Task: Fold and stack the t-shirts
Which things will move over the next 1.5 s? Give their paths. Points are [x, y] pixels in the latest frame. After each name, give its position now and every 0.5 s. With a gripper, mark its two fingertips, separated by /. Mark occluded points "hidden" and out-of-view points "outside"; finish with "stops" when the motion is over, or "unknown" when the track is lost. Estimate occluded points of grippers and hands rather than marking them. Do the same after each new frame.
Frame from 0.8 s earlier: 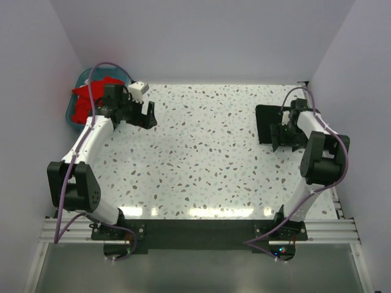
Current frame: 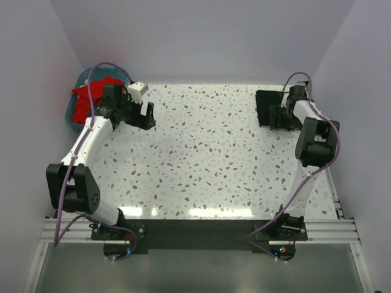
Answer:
folded black t-shirt: [284, 108] [283, 102] stops
robot's left gripper: [138, 117]/[155, 124] [137, 119]/[154, 126] [137, 118]/[154, 125] [145, 92]/[161, 98]
robot's right gripper: [271, 129]/[288, 130] [271, 122]/[288, 122] [272, 119]/[288, 118] [273, 92]/[292, 89]

